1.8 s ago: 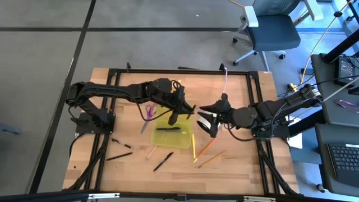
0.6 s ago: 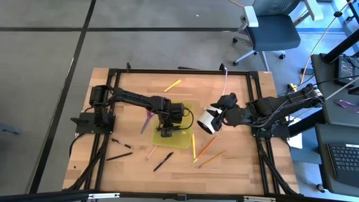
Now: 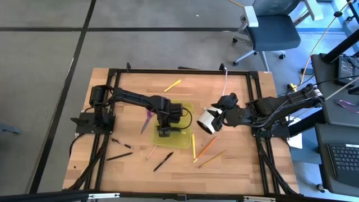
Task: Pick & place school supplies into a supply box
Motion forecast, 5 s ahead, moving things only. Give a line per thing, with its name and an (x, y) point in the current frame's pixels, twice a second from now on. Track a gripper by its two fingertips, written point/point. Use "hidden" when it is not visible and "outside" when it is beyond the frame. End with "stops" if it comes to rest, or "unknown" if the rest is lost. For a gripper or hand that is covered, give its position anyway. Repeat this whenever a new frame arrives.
black marker with pale band: (122, 144) (122, 144) (122, 144) (122, 144) (122, 144) (122, 144) (122, 144) (122, 144) (127, 142) (137, 137) (148, 132)
robot's left gripper: (168, 127)/(168, 130) (152, 118)/(152, 122) (130, 131)/(130, 135) (132, 139)/(132, 142) (133, 138)/(133, 144) (132, 138)/(132, 145) (129, 142)/(128, 148) (128, 143)/(127, 147) (128, 144)/(128, 145) (130, 146)/(130, 147) (151, 134)/(151, 135)

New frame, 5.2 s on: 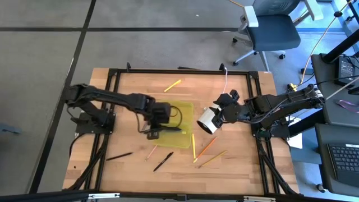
black marker with pale band: (153, 130) (162, 129) (168, 129) stops
robot's left gripper: (161, 130)/(161, 131) (172, 128)/(172, 128) (175, 127)/(175, 129) (174, 124)/(173, 127) (160, 123)/(159, 128) (131, 137)/(132, 142) (119, 144)/(121, 152) (117, 153)/(119, 160) (113, 152)/(114, 159) (114, 154)/(115, 157) (121, 157)/(121, 157)

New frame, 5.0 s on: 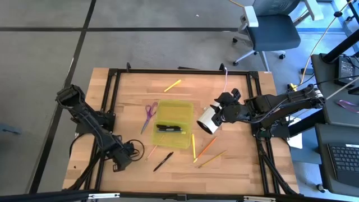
slim black pen: (119, 156) (131, 151) (148, 137) (158, 129) (163, 131) (168, 132) stops
robot's left gripper: (121, 157)/(121, 157) (137, 153)/(137, 153) (158, 135)/(157, 136) (165, 126)/(165, 127) (163, 131)/(163, 132) (163, 131)/(163, 133) (162, 130)/(162, 132) (160, 122)/(160, 123) (158, 114)/(158, 116) (156, 113)/(156, 115) (152, 114)/(152, 116)
robot's right gripper: (210, 105)/(214, 100) (210, 105)/(214, 100) (210, 108)/(214, 103) (209, 109)/(212, 104) (208, 109)/(212, 104) (208, 110)/(212, 105) (204, 110)/(208, 105) (201, 127)/(204, 122) (199, 148)/(202, 145) (196, 151)/(200, 149) (190, 147)/(198, 143)

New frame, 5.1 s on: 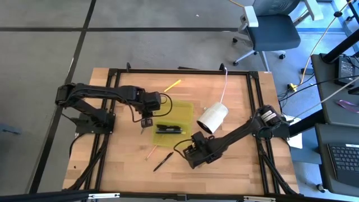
yellow highlighter: hidden hidden hidden hidden hidden hidden (178, 129) (173, 129) (172, 132) (172, 134) (173, 137)
robot's left gripper: (151, 114)/(152, 116) (149, 109)/(149, 111) (146, 108)/(147, 110) (143, 102)/(144, 103) (142, 106)/(142, 108) (142, 108)/(142, 109) (141, 106)/(142, 107) (142, 103)/(142, 104) (145, 102)/(146, 102) (146, 101)/(146, 102) (145, 99)/(146, 99)
robot's right gripper: (190, 147)/(198, 143) (191, 145)/(197, 143) (195, 145)/(197, 144) (196, 146)/(198, 145) (199, 153)/(200, 152) (196, 152)/(197, 151) (177, 131)/(178, 130) (172, 129)/(172, 128) (171, 133)/(171, 131) (171, 134)/(171, 132) (172, 130)/(173, 126)

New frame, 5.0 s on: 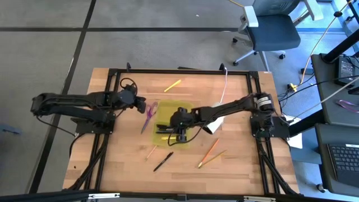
purple scissors: (149, 116) (149, 116) (149, 116) (149, 116) (149, 116) (149, 116) (149, 116) (148, 117) (145, 117) (155, 113) (169, 123)
robot's left gripper: (145, 99)/(146, 99) (146, 102)/(147, 102) (145, 104)/(148, 104) (146, 105)/(152, 106) (149, 105)/(153, 106) (149, 108)/(154, 108) (148, 110)/(153, 110) (146, 111)/(149, 111) (145, 110)/(147, 111) (158, 106)/(160, 107) (178, 121)/(178, 123)
robot's right gripper: (172, 130)/(173, 126) (188, 118)/(189, 113) (207, 108)/(208, 104) (212, 105)/(213, 101) (212, 103)/(214, 98) stops

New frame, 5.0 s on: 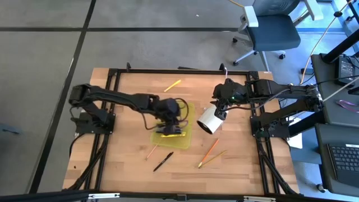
purple scissors: (169, 123) (172, 132) (172, 134) stops
robot's left gripper: (178, 121)/(178, 123) (180, 127)/(180, 128) (179, 129)/(180, 131) (178, 129)/(179, 132) (178, 130)/(179, 132) (179, 129)/(179, 132) (177, 123)/(178, 129) (167, 118)/(169, 124) (153, 131)/(157, 137) (148, 147)/(152, 152) (147, 161)/(151, 165)
robot's right gripper: (211, 102)/(212, 98) (211, 102)/(212, 98) (211, 102)/(213, 98) (211, 103)/(213, 98) (211, 103)/(213, 98) (211, 103)/(213, 99) (211, 103)/(213, 98) (209, 102)/(210, 97) (207, 94)/(209, 89) (204, 79)/(205, 74) (204, 76)/(206, 71)

